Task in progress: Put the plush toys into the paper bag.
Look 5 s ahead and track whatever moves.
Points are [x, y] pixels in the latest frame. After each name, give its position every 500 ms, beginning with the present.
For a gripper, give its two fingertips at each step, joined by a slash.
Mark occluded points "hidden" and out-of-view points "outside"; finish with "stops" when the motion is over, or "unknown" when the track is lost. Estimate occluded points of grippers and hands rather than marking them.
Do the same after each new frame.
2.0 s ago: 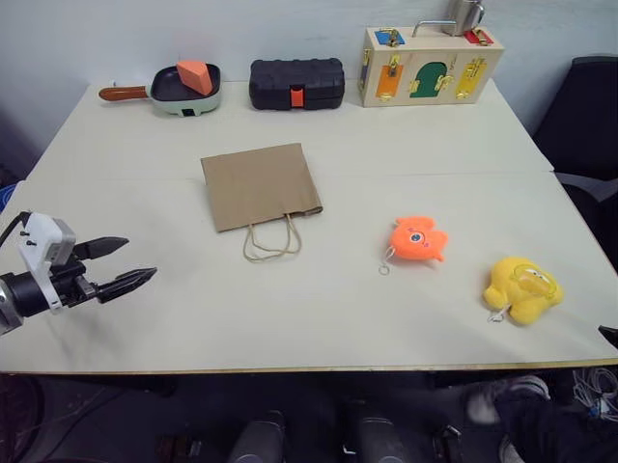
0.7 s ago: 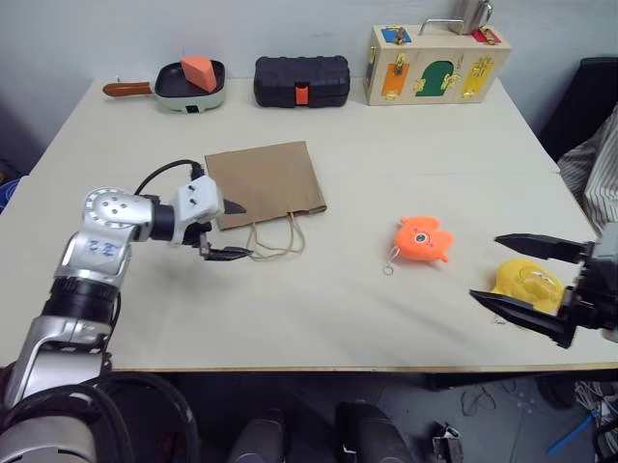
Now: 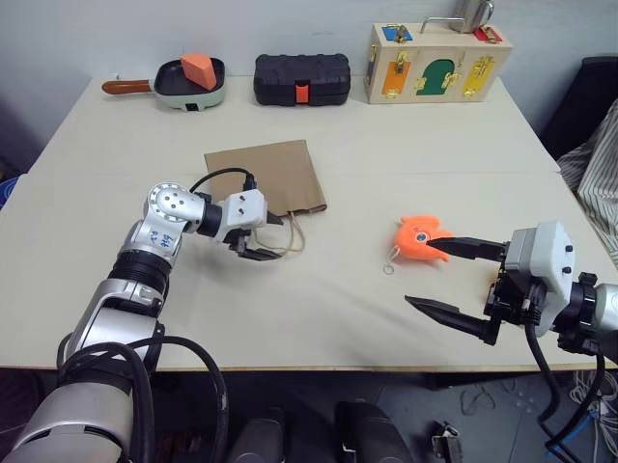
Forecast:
brown paper bag: [265, 185] [265, 184] [296, 205] [311, 212] [315, 217] [312, 211] [310, 205] [315, 213] [321, 210] stops
orange plush fish: [420, 239] [420, 239] [420, 239] [419, 236] [411, 233] [410, 233] [411, 234] [414, 235] [417, 234] [415, 228] [447, 201]
yellow plush toy: [525, 287] [525, 287] [525, 287] [525, 287] [515, 281] [512, 279] [512, 279] [514, 280] [519, 283] stops
left gripper: [284, 223]/[282, 257] [286, 234]/[287, 244] [316, 196]/[319, 204] [350, 191]/[354, 197] [367, 174]/[370, 179] [361, 116]/[363, 121] [355, 82]/[358, 88] [362, 144]/[365, 148] [360, 150]/[363, 154] stops
right gripper: [426, 242]/[405, 297] [420, 245]/[398, 298] [403, 246]/[382, 292] [349, 234]/[341, 246] [321, 229]/[316, 234] [321, 230]/[315, 236] [326, 234]/[322, 239] [375, 228]/[363, 237] [448, 215]/[426, 232] [436, 223]/[419, 239] [468, 212]/[458, 224]

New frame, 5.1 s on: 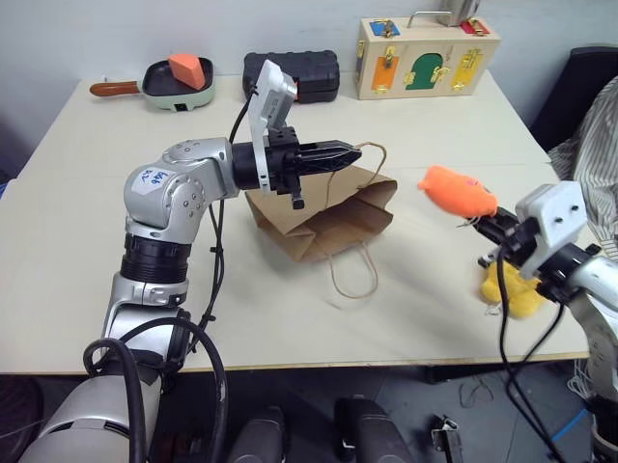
brown paper bag: [322, 210] [315, 205] [314, 208] [319, 215] [324, 222] [329, 223] [326, 222] [323, 216] [314, 211] [315, 190] [317, 185]
orange plush fish: [459, 192] [372, 212] [349, 223] [332, 228] [324, 233] [328, 233] [326, 233] [319, 226] [311, 219] [310, 202] [312, 197]
yellow plush toy: [519, 283] [519, 283] [517, 281] [514, 279] [515, 279] [519, 281] [507, 257] [418, 236] [344, 224] [330, 204] [331, 197]
left gripper: [359, 150]/[362, 153] [364, 150]/[367, 153] [370, 149]/[372, 154] [375, 151]/[378, 156] [375, 155]/[378, 159] [375, 158]/[378, 162] [373, 158]/[376, 162] [370, 154]/[373, 159] [373, 153]/[376, 157] [379, 159]/[382, 164] [376, 160]/[379, 165]
right gripper: [481, 206]/[472, 218] [400, 215]/[394, 226] [375, 214]/[363, 235] [359, 209]/[337, 243] [396, 206]/[370, 255] [510, 254]/[478, 281] [517, 265]/[502, 275] [431, 246]/[423, 251] [358, 229]/[351, 235] [335, 206]/[329, 211] [340, 197]/[329, 206]

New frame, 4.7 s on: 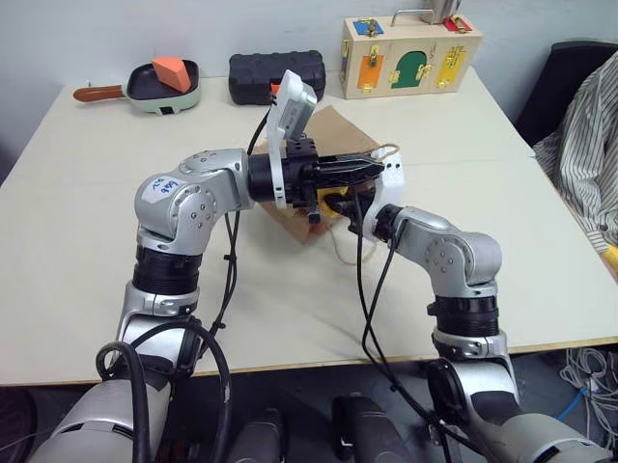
brown paper bag: [320, 176] [316, 190] [312, 204] [314, 207] [316, 208] [333, 198] [356, 184] [358, 190] [359, 198] [363, 202] [373, 205]
orange plush fish: [312, 191] [312, 201] [313, 211] [315, 214] [316, 215] [330, 207] [351, 192] [353, 192] [355, 198] [361, 203] [373, 206]
yellow plush toy: [329, 194] [332, 199] [335, 204] [337, 208] [338, 209] [349, 193] [363, 167] [360, 171] [364, 179] [368, 186] [377, 190]
left gripper: [381, 163]/[384, 168] [372, 158]/[375, 163] [363, 153]/[366, 157] [362, 153]/[365, 157] [363, 154]/[366, 158] [354, 131]/[357, 135] [334, 105]/[338, 109] [330, 97]/[334, 101] [334, 100]/[337, 105] [307, 128]/[319, 146] [279, 188]/[300, 225]
right gripper: [330, 195]/[324, 200] [346, 199]/[332, 210] [362, 204]/[339, 220] [376, 224]/[357, 239] [378, 248]/[368, 255] [398, 212]/[394, 215] [412, 145]/[408, 150] [405, 150]/[401, 154] [410, 143]/[406, 147] [431, 158]/[418, 180] [464, 193]/[445, 240]

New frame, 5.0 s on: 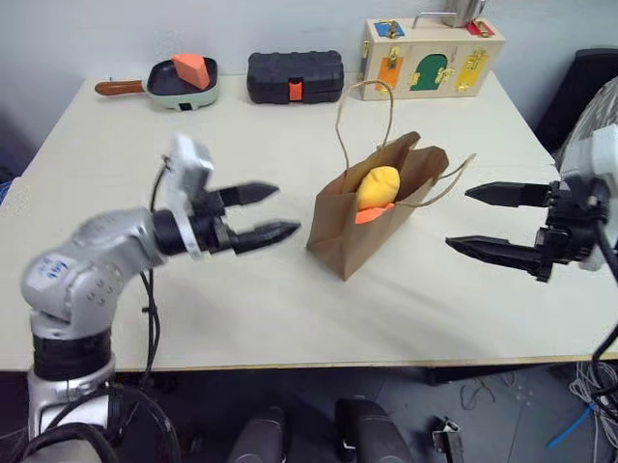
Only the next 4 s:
brown paper bag: [373, 205] [378, 209] [384, 211] [389, 212] [394, 214] [386, 223] [366, 246] [346, 270] [337, 277]
orange plush fish: [373, 206] [378, 213] [384, 216] [389, 217] [393, 217] [385, 226] [364, 249] [344, 272] [335, 279]
yellow plush toy: [377, 190] [381, 193] [387, 195] [393, 195] [398, 196] [391, 206] [371, 231] [351, 255] [342, 262]
left gripper: [279, 188]/[300, 225] [323, 200]/[345, 239] [346, 207]/[365, 243] [353, 210]/[366, 232] [361, 212]/[368, 221] [352, 221]/[356, 224] [327, 240]/[327, 245] [302, 259]/[299, 265] [289, 261]/[287, 268]
right gripper: [464, 193]/[445, 240] [438, 212]/[419, 255] [420, 223]/[405, 249] [439, 217]/[429, 234] [458, 212]/[453, 220] [480, 209]/[478, 224] [495, 224]/[494, 262] [511, 240]/[511, 301] [510, 245]/[510, 314]

